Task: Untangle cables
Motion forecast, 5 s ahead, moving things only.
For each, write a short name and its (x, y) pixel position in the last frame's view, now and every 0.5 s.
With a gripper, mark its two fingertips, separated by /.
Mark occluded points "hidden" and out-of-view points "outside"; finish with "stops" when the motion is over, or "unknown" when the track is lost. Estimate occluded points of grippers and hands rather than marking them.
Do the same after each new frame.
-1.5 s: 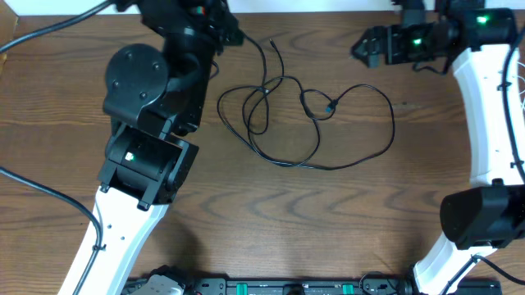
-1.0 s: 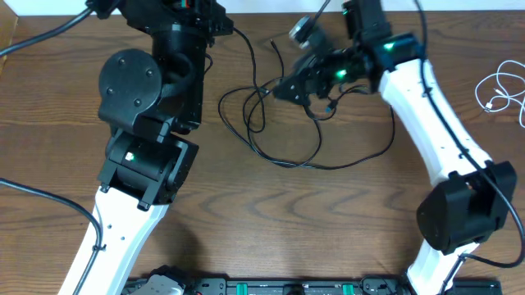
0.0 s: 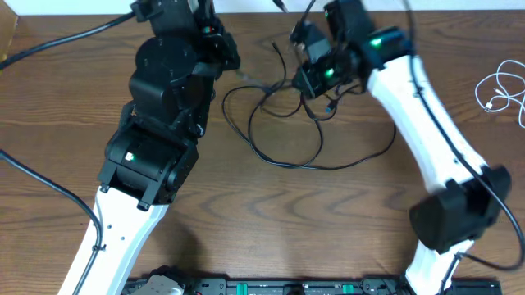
long black cable: (275, 102) (285, 98) (295, 94) (304, 91) (305, 96) (305, 97) (304, 97) (293, 99) (280, 101) (266, 104) (251, 105)
short black cable: (318, 118) (319, 125) (321, 132) (322, 138) (322, 138) (322, 138) (322, 138) (304, 143) (281, 150) (271, 152) (269, 152)
robot's left gripper: (208, 1)/(210, 1) (210, 19)/(212, 19) (210, 22)/(212, 21) (247, 65)/(251, 65) (285, 68)/(301, 72) (288, 57)/(304, 66) (302, 62)/(303, 63) (277, 16)/(278, 17) outside outside outside
robot's right gripper: (294, 83)/(294, 83) (306, 15)/(306, 15) outside outside outside outside outside outside (356, 7)/(356, 7) (293, 69)/(303, 54) (261, 113)/(257, 80)

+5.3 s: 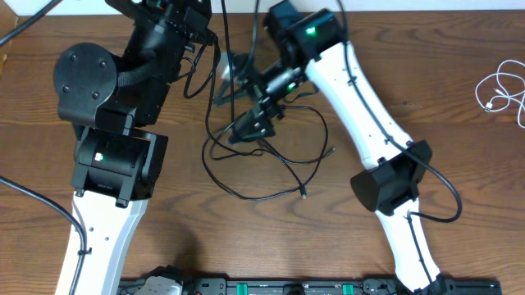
long black cable: (242, 107) (209, 124) (212, 138) (235, 139) (272, 132) (309, 124) (322, 136) (321, 133) (316, 129) stops
robot's left gripper: outside outside outside outside outside outside (382, 65)/(418, 81) (296, 47)/(340, 57) (168, 53)/(213, 41) stops
robot's right gripper: (231, 138)/(217, 105) (193, 121)/(193, 120) (222, 124)/(225, 100) (248, 106)/(256, 73) (310, 51)/(325, 26) (375, 34)/(394, 20) (389, 39)/(412, 27) (375, 44)/(403, 35) (314, 84)/(346, 67) (302, 105)/(331, 90) (292, 110)/(310, 98)

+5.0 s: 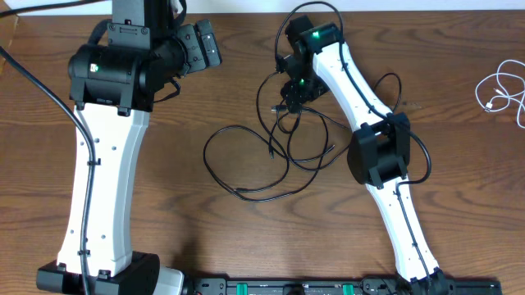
long black cable: (312, 129) (312, 128) (315, 123) (331, 123) (333, 124) (346, 109) (369, 83) (399, 81) (422, 85) (434, 105) (437, 112)
short black cable: (269, 154) (269, 154) (269, 154) (269, 154) (269, 154) (272, 151) (276, 146) (292, 129) (295, 125) stops
robot's right gripper: (292, 110)/(310, 98) (296, 107)/(305, 102) (307, 100)/(307, 100) (361, 104)/(361, 104) (337, 120)/(349, 115) (341, 117)/(341, 117) (363, 48)/(363, 48) (485, 15)/(485, 15) outside (467, 48)/(509, 58) (352, 47)/(369, 48)

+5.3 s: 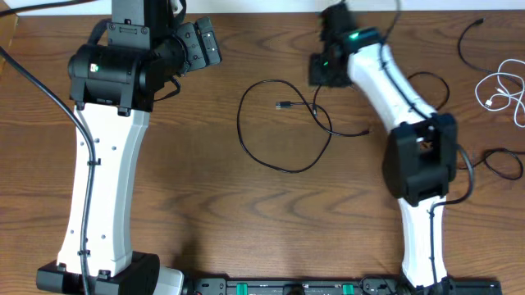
long black cable: (439, 115) (439, 115) (441, 115) (452, 115) (470, 114) stops
short black cable: (295, 125) (295, 125) (296, 125) (297, 124) (298, 124) (298, 124) (298, 124) (298, 124) (308, 115) (334, 92) (360, 69)
robot's left gripper: (168, 51)/(214, 39) (168, 51)/(214, 39) (168, 53)/(214, 42) (168, 54)/(214, 42) (168, 54)/(214, 42) (168, 54)/(214, 42) (140, 51)/(185, 36) (136, 54)/(181, 38) (136, 55)/(181, 39) stops
robot's right gripper: (313, 79)/(328, 80) (314, 98)/(325, 99) (315, 100)/(319, 100) (338, 97)/(338, 97) (473, 63)/(473, 63) outside (349, 82)/(384, 71) (312, 127)/(336, 110) (318, 122)/(332, 113) (328, 114)/(328, 114) (428, 42)/(428, 42)

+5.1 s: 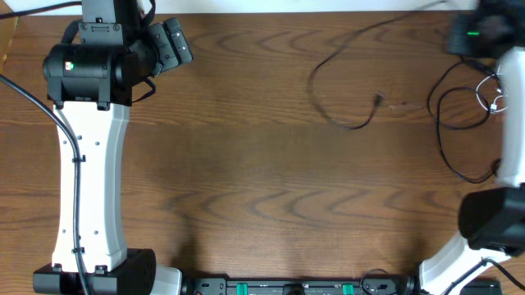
short black cable: (365, 64) (431, 72) (431, 72) (431, 72) (431, 72) (431, 72) (431, 72) (437, 73) (445, 75) (460, 71) (469, 67)
robot's right gripper: (468, 39)/(468, 39) outside (433, 55)/(478, 63) (370, 85)/(401, 83) (360, 95)/(379, 92) (361, 75)/(378, 79) (356, 80)/(368, 82) (358, 96)/(366, 97) (370, 97)/(370, 97) (523, 59)/(523, 59) (500, 68)/(523, 82)

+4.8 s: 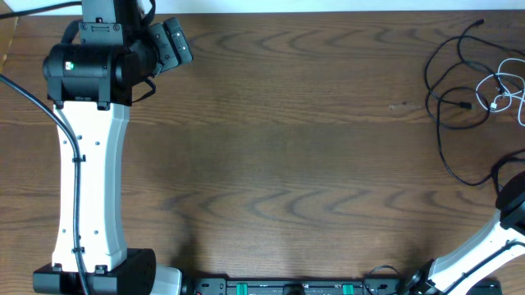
robot's left gripper: (136, 59)/(182, 42) (136, 58)/(182, 42) (136, 59)/(182, 42) (137, 59)/(182, 42) (137, 59)/(182, 42) (137, 59)/(182, 43) (137, 59)/(182, 42) (137, 59)/(182, 42) (133, 59)/(179, 43) (130, 99)/(179, 95) (139, 159)/(184, 155)
robot's right gripper: outside (438, 32)/(487, 35) (422, 34)/(477, 28) outside (414, 95)/(476, 79) (393, 156)/(447, 145) (382, 170)/(428, 158) stops

